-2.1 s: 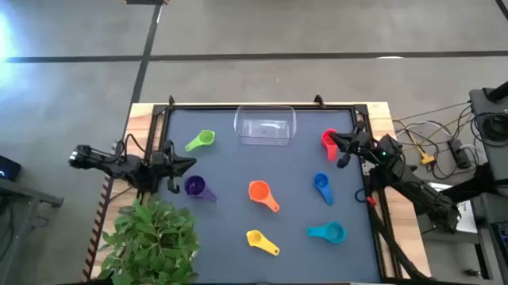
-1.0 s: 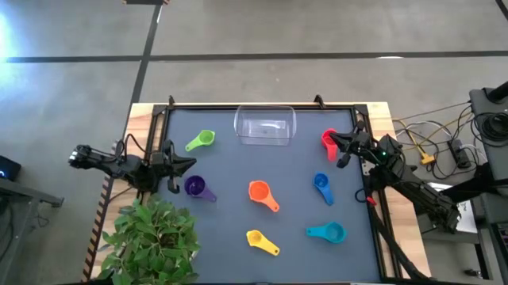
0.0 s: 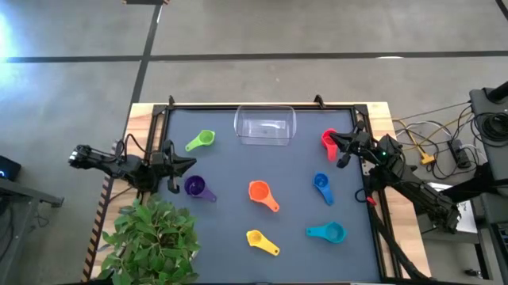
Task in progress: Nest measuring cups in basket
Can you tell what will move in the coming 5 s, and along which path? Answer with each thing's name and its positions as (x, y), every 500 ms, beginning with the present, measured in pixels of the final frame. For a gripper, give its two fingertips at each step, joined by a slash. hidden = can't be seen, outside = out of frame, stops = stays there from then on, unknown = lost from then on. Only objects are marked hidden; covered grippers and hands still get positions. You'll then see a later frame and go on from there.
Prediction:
robot's left gripper: (196, 160)/(196, 160) (196, 160)/(196, 160) (196, 160)/(196, 160) (196, 160)/(196, 160) (192, 148)/(192, 148) (200, 151)/(200, 151) (229, 159)/(230, 162) (254, 166)/(256, 178) (254, 178)/(257, 188) (247, 182)/(253, 189) (249, 183)/(251, 186)

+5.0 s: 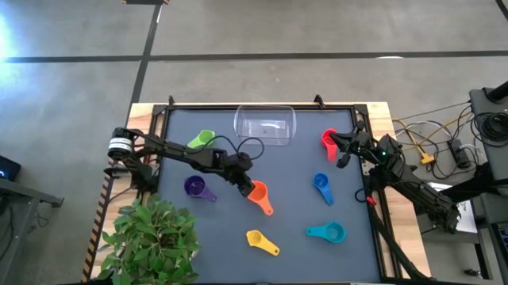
orange measuring cup: (260, 196) (241, 192) (223, 187) (204, 182) (200, 182) stops
robot's left gripper: (249, 183)/(251, 186) (246, 180)/(246, 180) (217, 164)/(217, 164) (193, 171)/(193, 171) (188, 173)/(188, 173) (187, 174)/(190, 175) (197, 149)/(202, 153) (217, 150)/(219, 156) (223, 154)/(225, 160) (229, 158)/(231, 164) (230, 158)/(232, 165)

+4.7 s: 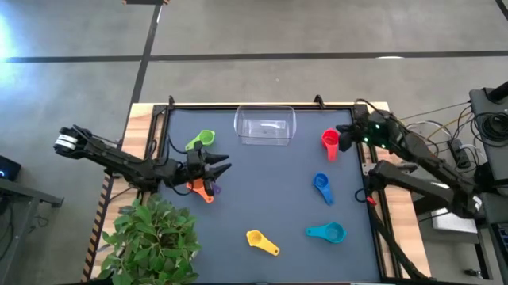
red measuring cup: (330, 142) (330, 142) (330, 142) (330, 141) (316, 135) (286, 125) (264, 123) (247, 126) (230, 128) (223, 129) (221, 132)
robot's left gripper: (229, 157)/(231, 164) (230, 160)/(232, 166) (230, 161)/(232, 167) (230, 161)/(232, 167) (230, 159)/(232, 166) (226, 152)/(229, 158) (222, 144)/(230, 154) (222, 143)/(232, 152) (231, 150)/(232, 151) (229, 149)/(229, 149) (224, 153)/(224, 153)
robot's right gripper: (333, 129)/(333, 129) (320, 135)/(323, 133) (321, 138)/(326, 135) (324, 141)/(325, 140) (314, 134)/(314, 134) (283, 126)/(283, 126) (245, 127)/(245, 127) (225, 130)/(225, 130) (224, 131)/(224, 131) (227, 136)/(229, 130) (244, 149)/(245, 138)

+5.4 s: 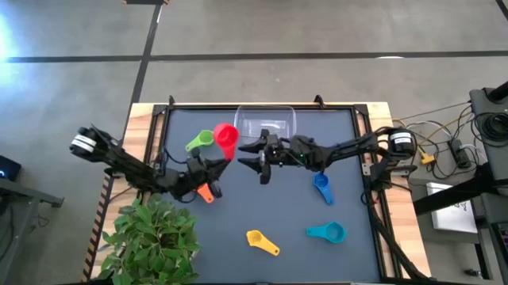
red measuring cup: (226, 139) (229, 144) (230, 146) (236, 154) (237, 162) (238, 156) (240, 158) (241, 159) (219, 165) (202, 177) (197, 180)
robot's left gripper: (230, 160)/(230, 160) (232, 164)/(232, 164) (232, 165)/(232, 165) (205, 156)/(209, 161) (200, 158)/(204, 164) (215, 148)/(224, 159) (232, 143)/(238, 153) (236, 148)/(236, 148) (213, 151)/(213, 151) (192, 168)/(192, 168) (185, 172)/(185, 172)
robot's right gripper: (239, 156)/(239, 147) (235, 157)/(235, 148) (232, 159)/(232, 158) (235, 167)/(235, 167) (238, 175)/(238, 175) (240, 169)/(240, 169) (241, 170)/(241, 170) (242, 171)/(242, 171) (248, 167)/(248, 160) (267, 164)/(267, 158) (281, 161)/(281, 157)

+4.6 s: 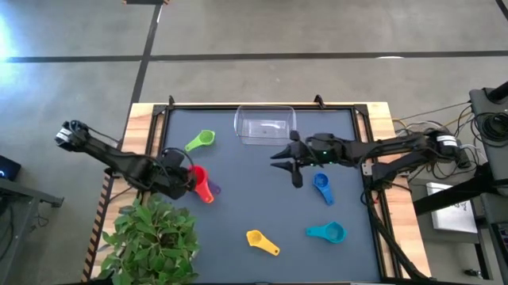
teal measuring cup: (328, 232) (328, 232) (328, 232) (328, 232) (328, 232) (328, 232) (328, 232) (328, 232) (328, 232) (325, 229) (295, 201)
robot's left gripper: (190, 170)/(190, 170) (186, 172)/(186, 172) (186, 172)/(186, 172) (184, 173)/(190, 175) (197, 154)/(203, 158) (208, 155)/(214, 160) (211, 156)/(215, 161) (212, 157)/(217, 163) (212, 157)/(217, 163) (212, 157)/(217, 163) (218, 162)/(221, 169)
robot's right gripper: (271, 163)/(271, 158) (282, 161)/(282, 156) (286, 156)/(286, 152) (302, 153)/(303, 148) (305, 169)/(306, 162) (318, 197)/(317, 191) (330, 218)/(329, 211) (335, 227)/(336, 221) (340, 228)/(342, 223) (335, 222)/(335, 222) (297, 184)/(297, 184)

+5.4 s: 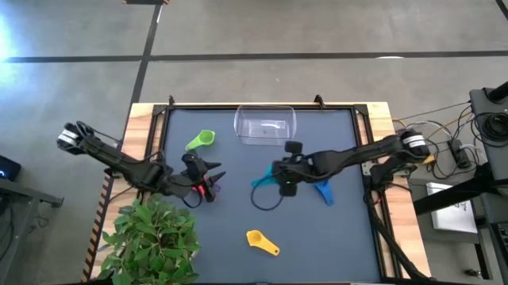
teal measuring cup: (270, 176) (256, 168) (251, 165) (247, 157) (245, 150) (249, 150) (253, 150) (248, 153) (243, 156) stops
robot's left gripper: (221, 164)/(225, 171) (229, 159)/(234, 169) (241, 166)/(243, 174) (242, 170)/(242, 170) (234, 163)/(234, 163) (241, 164)/(241, 164) (248, 165)/(248, 165) (242, 162)/(243, 166) (218, 152)/(223, 161) (219, 160)/(223, 168) (213, 154)/(218, 163)
robot's right gripper: (278, 166)/(278, 166) (264, 156)/(264, 156) (261, 154)/(261, 154) (262, 149)/(263, 147) (266, 152)/(269, 145) (266, 145)/(269, 138) (260, 148)/(262, 144) (261, 148)/(261, 148) (251, 152)/(251, 152) (249, 152)/(249, 152) (253, 150)/(253, 150)

